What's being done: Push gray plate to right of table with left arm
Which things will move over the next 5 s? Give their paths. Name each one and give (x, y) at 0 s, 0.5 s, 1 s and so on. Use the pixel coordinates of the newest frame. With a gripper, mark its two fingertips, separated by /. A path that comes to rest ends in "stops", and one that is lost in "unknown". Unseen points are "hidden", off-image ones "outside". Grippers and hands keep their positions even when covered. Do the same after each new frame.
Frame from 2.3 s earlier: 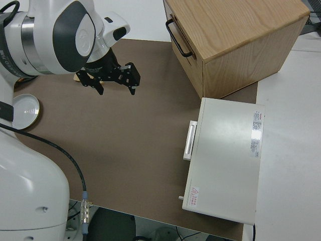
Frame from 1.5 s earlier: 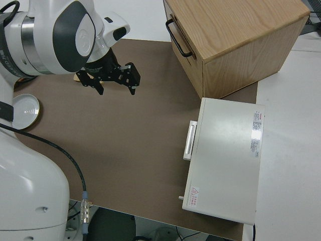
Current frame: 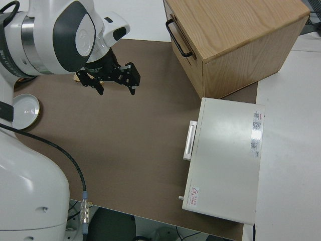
left black gripper: outside outside outside outside (6, 106)/(4, 110) (7, 107)/(5, 111) (8, 108)/(5, 111) (8, 109)/(6, 111) (9, 109)/(7, 111) (9, 109)/(8, 111) (11, 110)/(10, 111)

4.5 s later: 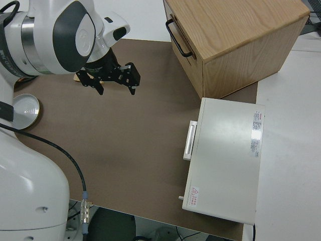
gray plate: (23, 111) (25, 112) (27, 112) (31, 114) (42, 117) (56, 123) (69, 129) (86, 133) (102, 134) (110, 135) (117, 137)
left black gripper: (9, 109)/(8, 111) (11, 110)/(10, 111) (14, 110)/(13, 111) (19, 111)/(18, 113) (29, 115)/(28, 117) (42, 122)/(41, 124) (55, 128)/(54, 130) (70, 133)/(69, 135) (86, 136)/(85, 138) (93, 137)/(92, 139) (100, 139)/(99, 141)

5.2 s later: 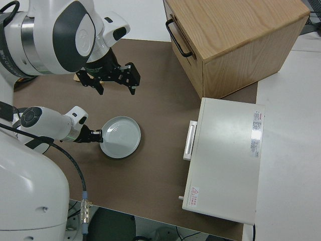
left black gripper: (103, 139)/(102, 141) (106, 138)/(101, 141) (109, 136)/(99, 141) (93, 127)/(78, 131) (84, 122)/(65, 125) outside outside outside outside outside outside

